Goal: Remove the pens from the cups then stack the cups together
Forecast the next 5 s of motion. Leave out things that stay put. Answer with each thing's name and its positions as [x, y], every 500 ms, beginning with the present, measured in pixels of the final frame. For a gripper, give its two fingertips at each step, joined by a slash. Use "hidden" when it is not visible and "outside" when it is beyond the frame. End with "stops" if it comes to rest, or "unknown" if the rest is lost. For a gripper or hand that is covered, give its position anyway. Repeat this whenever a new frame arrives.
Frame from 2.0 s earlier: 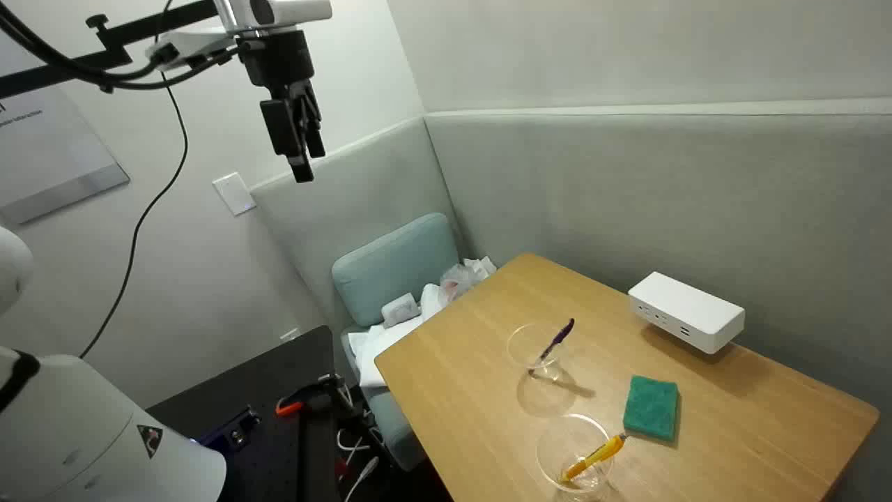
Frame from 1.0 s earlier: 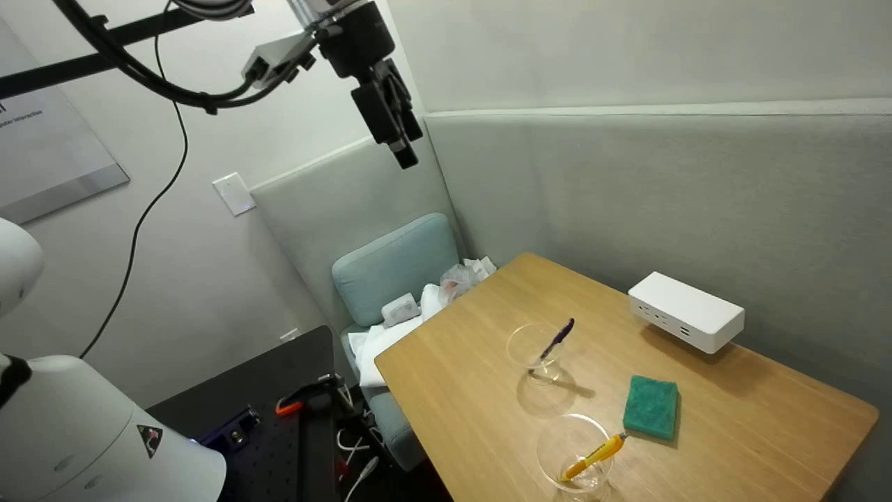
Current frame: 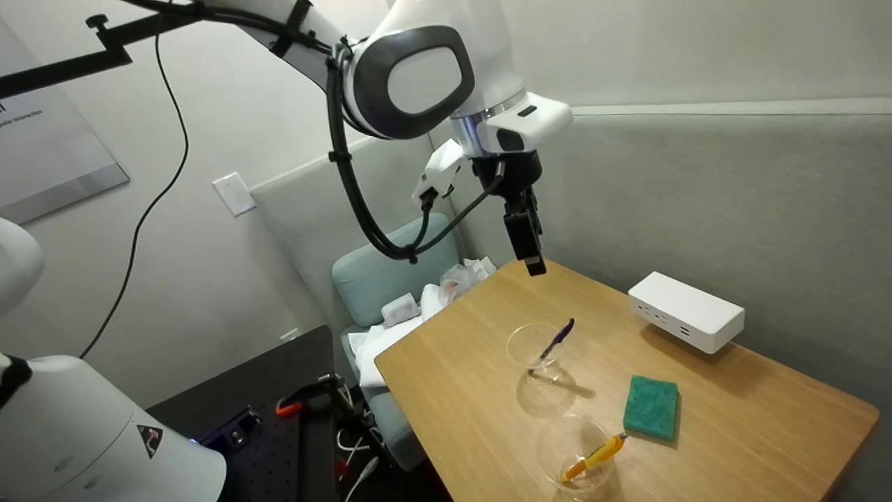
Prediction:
dark blue pen: [552, 346] [552, 346] [552, 346] [552, 346] [552, 346] [552, 344] [547, 332] [524, 302] [500, 273] [491, 271] [493, 304]
gripper: [540, 270]/[536, 235] [550, 294]/[545, 257] [560, 332]/[554, 293] [571, 349]/[563, 310] [576, 349]/[570, 322] [577, 340]/[575, 334] [575, 323]/[573, 317] [564, 287]/[563, 281] [524, 244]/[522, 238] [514, 264]/[513, 258] [519, 297]/[516, 292]

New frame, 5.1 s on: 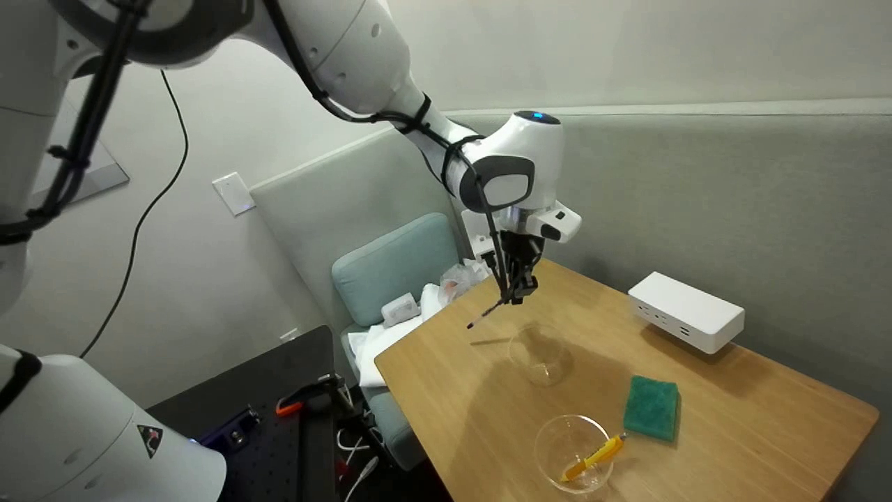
dark blue pen: [493, 308] [496, 325] [496, 326] [496, 326] [496, 326] [496, 326] [496, 326] hidden hidden hidden hidden
gripper: [517, 301]/[515, 296] [521, 319]/[513, 305] [524, 295]/[512, 269] [523, 279]/[520, 248] [549, 322]/[553, 277] [584, 383]/[587, 322] [591, 385]/[590, 324] [612, 447]/[604, 376] [616, 470]/[606, 399] [631, 481]/[618, 410] [634, 479]/[622, 414]

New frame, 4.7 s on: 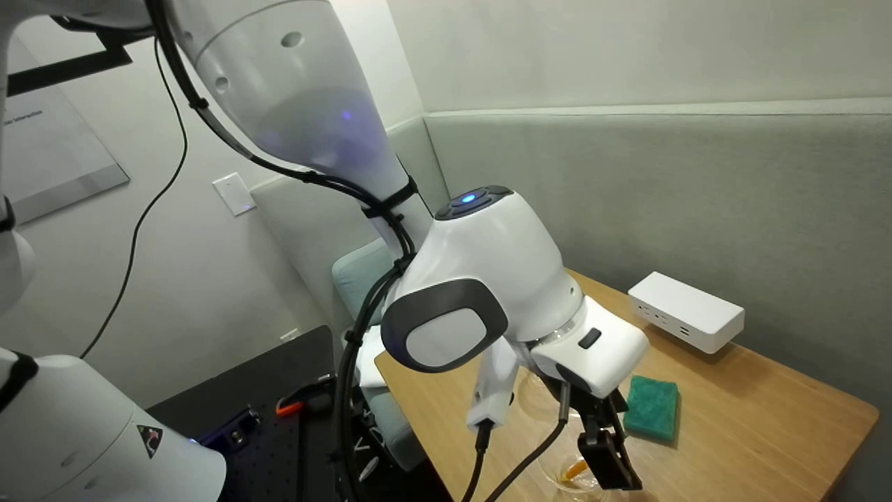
yellow pen: [594, 457] [592, 457] [587, 456] [582, 454] [608, 398] [634, 333] [631, 286] [621, 256] [615, 239] [631, 259] [659, 276]
gripper: [634, 482]/[621, 412] [634, 472]/[624, 424] [632, 455]/[630, 444] [619, 448]/[617, 438] [635, 394]/[635, 383] [666, 321]/[666, 310] [664, 288]/[664, 278] [648, 255]/[649, 246] [646, 251]/[649, 242] [661, 278]/[666, 269] [690, 299]/[696, 291]

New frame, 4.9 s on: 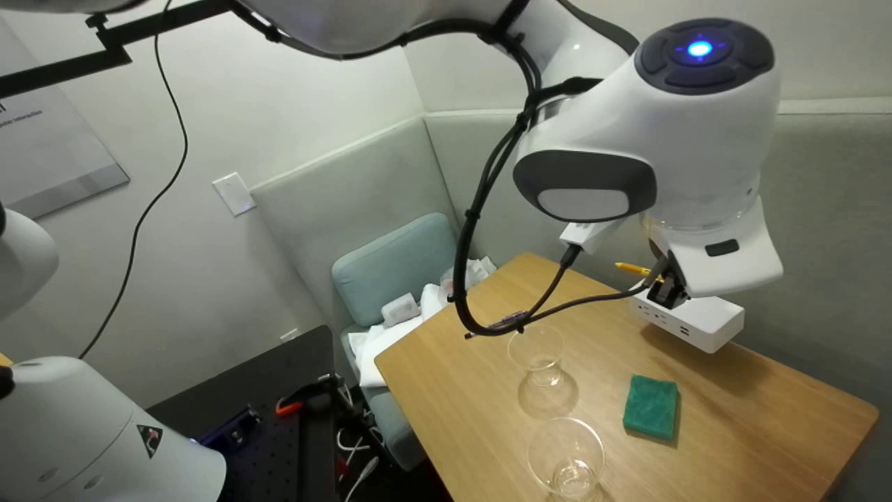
yellow pen: [655, 275] [668, 281] [675, 289] [680, 291] stops
gripper: [685, 295]/[690, 287] [698, 302]/[703, 294] [703, 310]/[708, 303] [702, 316]/[711, 304] [693, 322]/[719, 282] [633, 303]/[655, 250] [528, 332]/[538, 280] [514, 345]/[523, 293] [535, 397]/[545, 339] [570, 442]/[578, 379] [573, 451]/[578, 394]

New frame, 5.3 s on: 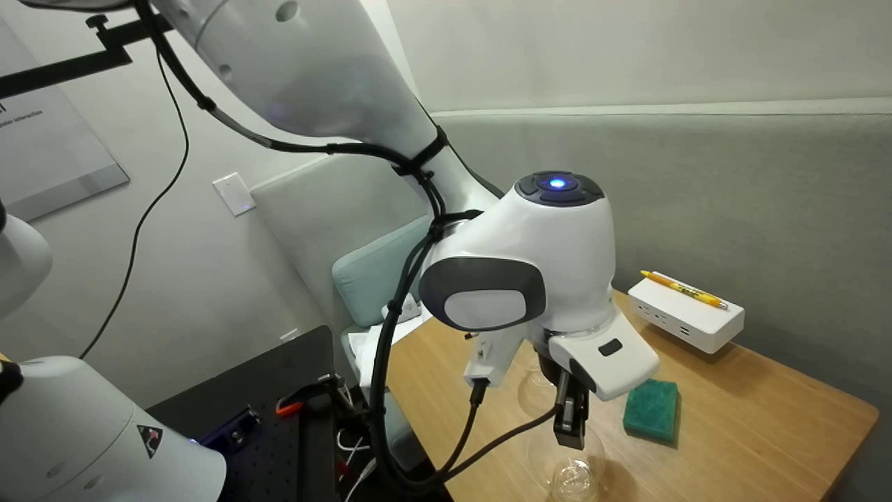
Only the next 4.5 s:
clear plastic cup: [567, 460] [583, 459] [579, 427] [537, 345] [529, 316] [526, 310] [532, 332] [535, 355] stops
gripper: [577, 444]/[581, 405] [584, 424]/[585, 420] [580, 390]/[580, 387] [534, 312]/[534, 310] [518, 271]/[518, 269] [526, 284]/[526, 282] [532, 302]/[532, 300] [528, 315]/[525, 301] [535, 309]/[526, 278] [530, 283]/[520, 254]

